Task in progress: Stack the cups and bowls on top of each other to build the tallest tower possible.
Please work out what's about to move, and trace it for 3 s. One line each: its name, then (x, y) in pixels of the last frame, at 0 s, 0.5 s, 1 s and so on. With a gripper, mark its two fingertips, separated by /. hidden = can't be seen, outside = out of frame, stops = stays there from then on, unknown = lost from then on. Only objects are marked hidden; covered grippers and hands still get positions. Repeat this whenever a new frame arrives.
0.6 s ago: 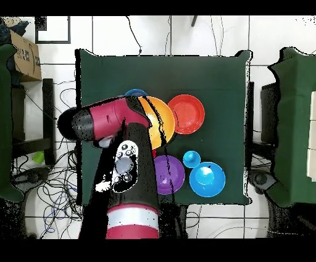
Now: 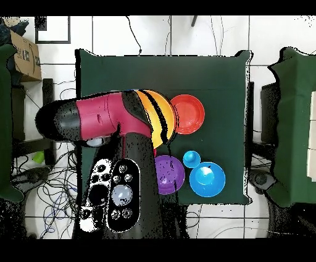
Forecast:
large orange bowl: (146, 120) (145, 113) (144, 107) (144, 101) (142, 99) (141, 104) (139, 104)
gripper: (121, 125)/(121, 125) (122, 117)/(122, 117) (123, 111)/(123, 111) (123, 106)/(123, 106) (121, 104)/(121, 104) (121, 108)/(121, 108) (119, 109)/(119, 109)

